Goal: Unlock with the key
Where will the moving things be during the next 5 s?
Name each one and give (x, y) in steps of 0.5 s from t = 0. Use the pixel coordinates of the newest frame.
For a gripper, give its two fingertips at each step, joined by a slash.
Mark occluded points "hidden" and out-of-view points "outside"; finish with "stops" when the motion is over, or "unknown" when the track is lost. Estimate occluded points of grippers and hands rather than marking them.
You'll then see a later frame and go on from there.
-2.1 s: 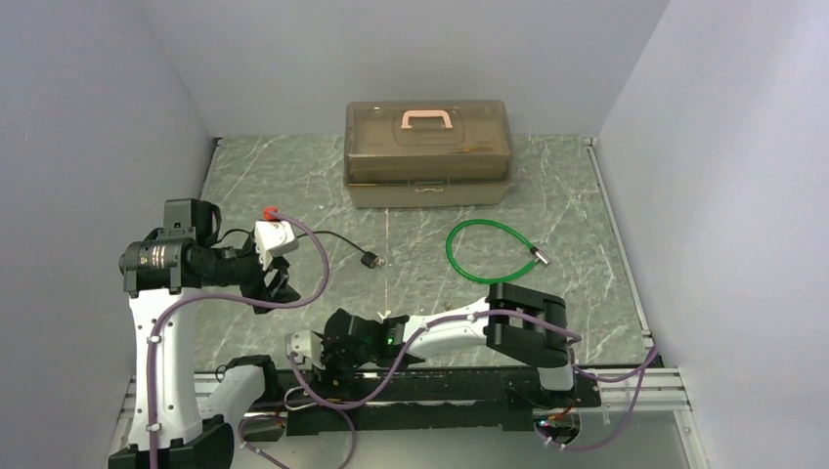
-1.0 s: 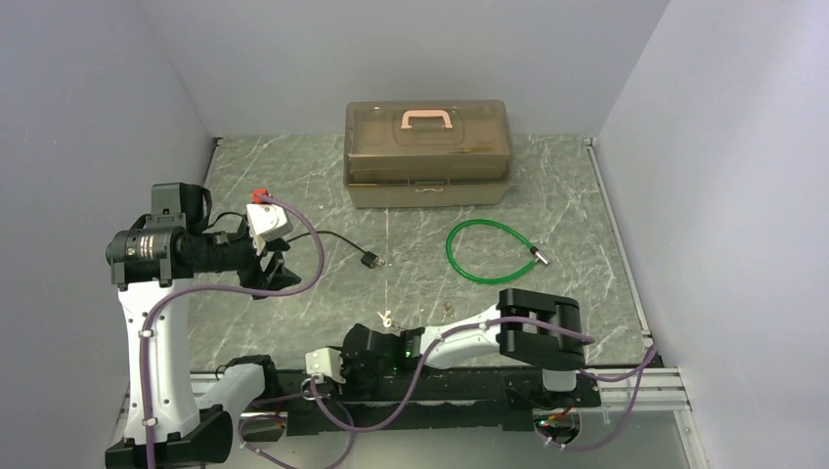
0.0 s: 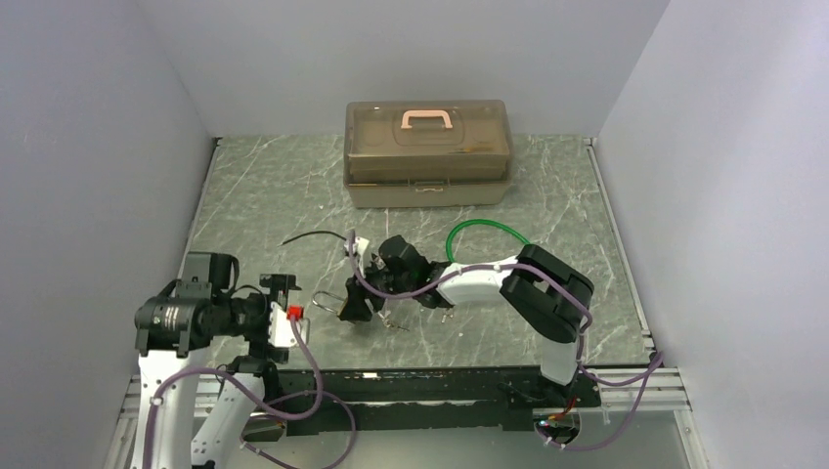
robot's left gripper: (301, 291)/(297, 338) (314, 285)/(302, 325) (336, 286)/(322, 320) (338, 285)/(332, 308) (343, 291)/(337, 309) (341, 280)/(338, 298) (328, 266)/(323, 301) (337, 280)/(330, 302) (336, 290)/(332, 302) (336, 292)/(335, 296) (336, 292)/(335, 294)
robot's right gripper: (340, 317)/(348, 302) (327, 310)/(333, 298) (324, 305)/(328, 294) (329, 298)/(328, 286) (331, 301)/(328, 291) (336, 292)/(335, 281) stops

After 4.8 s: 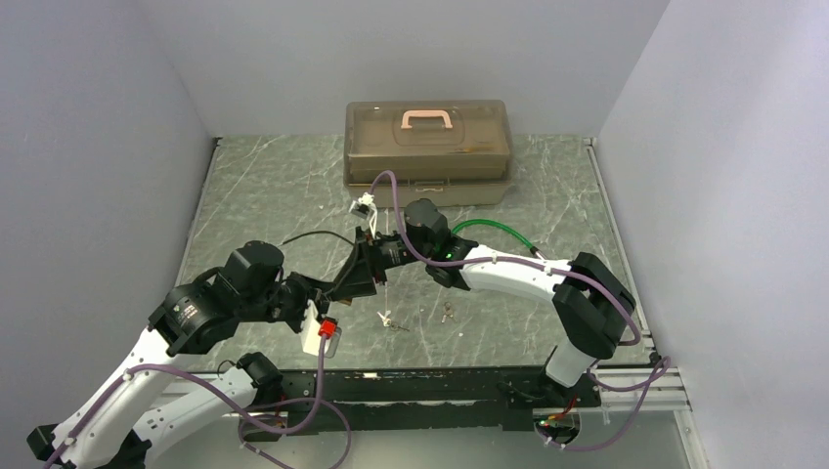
brass padlock: (332, 295) (325, 300) (316, 315) (313, 321) (314, 321) (316, 321) (325, 324) (329, 326) (328, 329) (331, 332) (341, 338)
robot's left gripper: (335, 293)/(335, 294) (327, 302)/(327, 303) (320, 316)/(320, 317) (318, 323)/(317, 325) (319, 322)/(319, 323) (321, 323)/(320, 324) (330, 326)/(330, 327) (333, 326)/(333, 327) (332, 329)/(331, 331) (335, 331)/(335, 333) (345, 339)/(344, 341)
robot's right gripper: (331, 296)/(331, 286) (360, 282)/(366, 259) (384, 297)/(397, 284) (379, 325)/(394, 309) (381, 326)/(392, 312) (386, 319)/(386, 319) (385, 310)/(385, 310) (389, 332)/(397, 321) (391, 330)/(394, 326) (391, 323)/(392, 323) (377, 315)/(377, 315)

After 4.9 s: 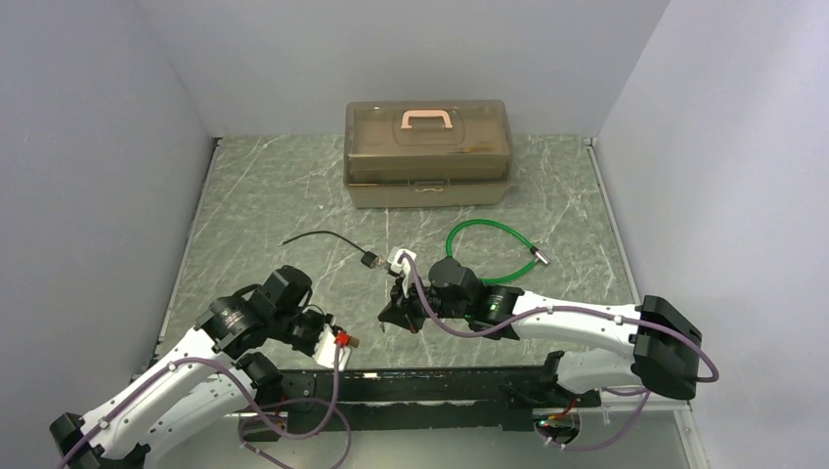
brass padlock: (338, 338) (356, 337) (350, 340) stops
robot's left gripper: (342, 339)/(342, 340) (359, 339)/(359, 340) (359, 331)/(359, 332) (362, 305)/(357, 344) (387, 301)/(378, 344) (383, 323)/(379, 338) (376, 331)/(376, 331) (380, 323)/(377, 334) (380, 330)/(378, 335) (377, 327)/(377, 327) (375, 325)/(375, 325)

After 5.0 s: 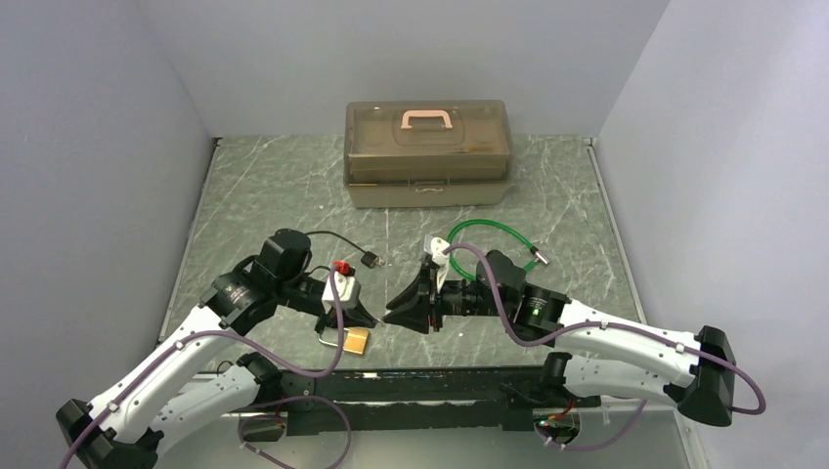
robot's left gripper: (374, 325)/(374, 325) (375, 324)/(375, 324) (375, 323)/(375, 323) (373, 315)/(372, 325) (373, 311)/(368, 333) (373, 322)/(373, 322) (375, 322)/(375, 324) (376, 316)/(375, 321) (373, 316)/(372, 321) (375, 304)/(367, 343) (372, 322)/(371, 327)
robot's right gripper: (384, 317)/(386, 306) (383, 317)/(388, 289) (377, 313)/(378, 300) (375, 313)/(375, 312) (383, 313)/(383, 313) (382, 312)/(382, 311) stops

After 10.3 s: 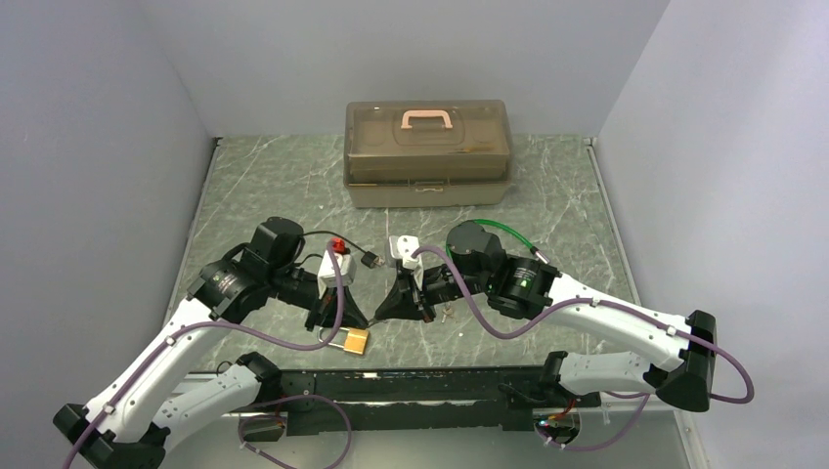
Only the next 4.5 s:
small silver keys: (372, 321) (369, 317) (367, 312) (366, 311) (367, 311) (387, 324) (408, 334) (416, 328) (422, 321) (425, 319)
robot's left gripper: (366, 326)/(366, 326) (365, 319)/(365, 319) (357, 314)/(357, 314) (356, 312)/(356, 312) (356, 311)/(356, 311) (356, 289)/(354, 334) (355, 325)/(345, 364) (354, 319)/(346, 355) (360, 328)/(351, 358) (361, 341)/(355, 357)
robot's right gripper: (376, 314)/(376, 313) (375, 313)/(375, 312) (376, 316)/(376, 293) (363, 313)/(362, 298) (362, 305)/(362, 304) (377, 314)/(377, 314) (407, 327)/(407, 326) (413, 320)/(413, 319) (421, 312)/(421, 312) (425, 311)/(425, 311)

